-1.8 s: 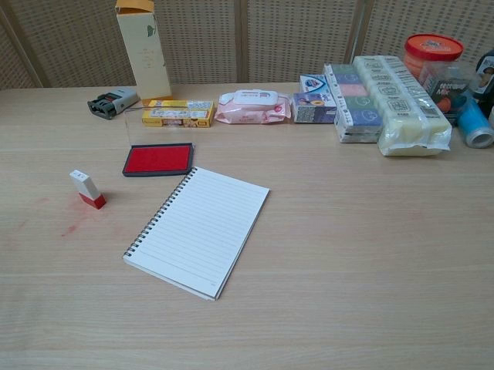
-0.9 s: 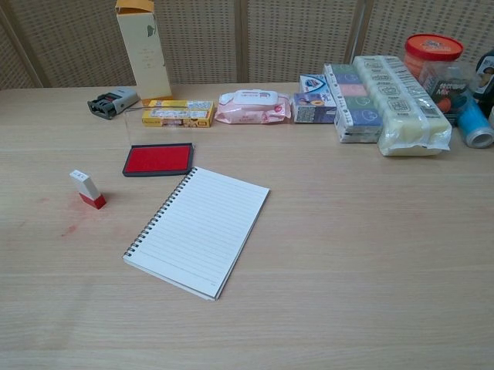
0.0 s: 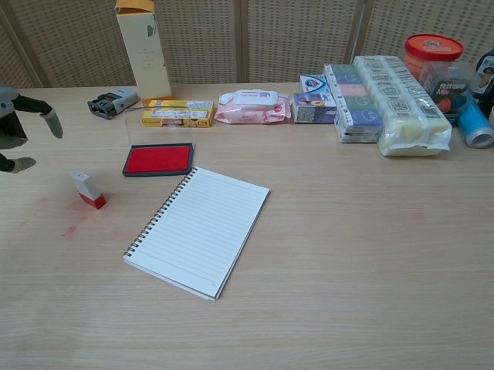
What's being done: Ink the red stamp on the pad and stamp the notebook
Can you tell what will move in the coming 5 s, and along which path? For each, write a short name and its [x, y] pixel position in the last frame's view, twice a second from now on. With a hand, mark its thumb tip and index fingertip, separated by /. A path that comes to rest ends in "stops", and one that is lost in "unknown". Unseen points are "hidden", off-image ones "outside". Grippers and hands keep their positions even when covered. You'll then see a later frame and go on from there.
white and red stamp: [88, 190] [88, 190] [88, 190] [88, 190] [88, 190] [88, 189] [91, 178] [108, 149] [128, 142] [135, 149] [138, 149]
grey robot hand: [34, 161]/[59, 137] [59, 177]/[83, 155] [68, 181]/[90, 163] [74, 181]/[92, 167] [75, 182]/[91, 171] [75, 183]/[88, 176] [77, 172]/[88, 167] [96, 142]/[106, 139] [118, 135]/[127, 133] [127, 143]/[136, 141] [130, 143]/[139, 141]

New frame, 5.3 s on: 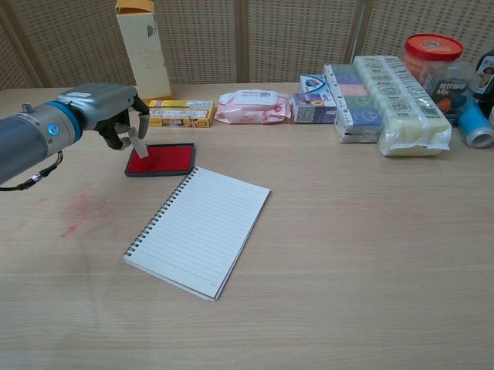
white and red stamp: [140, 146] [152, 132] [191, 158] [204, 172] [206, 180] [204, 180] [204, 180] [202, 180] [202, 180] [202, 173] [180, 132]
grey robot hand: [132, 140]/[141, 138] [141, 124]/[152, 121] [183, 149]/[194, 148] [198, 163]/[208, 164] [200, 172]/[211, 173] [198, 171]/[209, 173] [197, 173]/[208, 175] [194, 173]/[205, 174] [194, 173]/[205, 175] [195, 165]/[206, 167] [170, 124]/[182, 123]

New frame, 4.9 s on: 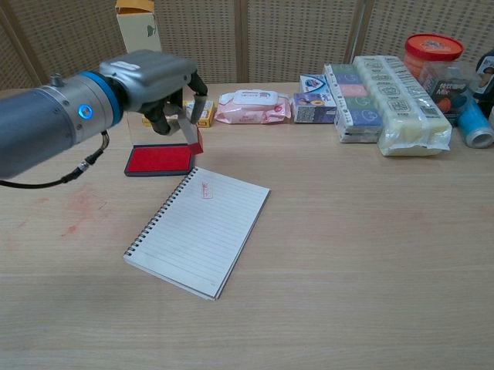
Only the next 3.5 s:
white and red stamp: [191, 132] [122, 141] [104, 170] [108, 180] [110, 182] [112, 184] [118, 186] [123, 184]
grey robot hand: [181, 123]/[193, 123] [111, 133]/[124, 132] [94, 163]/[106, 162] [98, 174]/[109, 171] [99, 178]/[109, 171] [98, 179]/[108, 170] [92, 168]/[102, 157] [83, 155]/[94, 142]

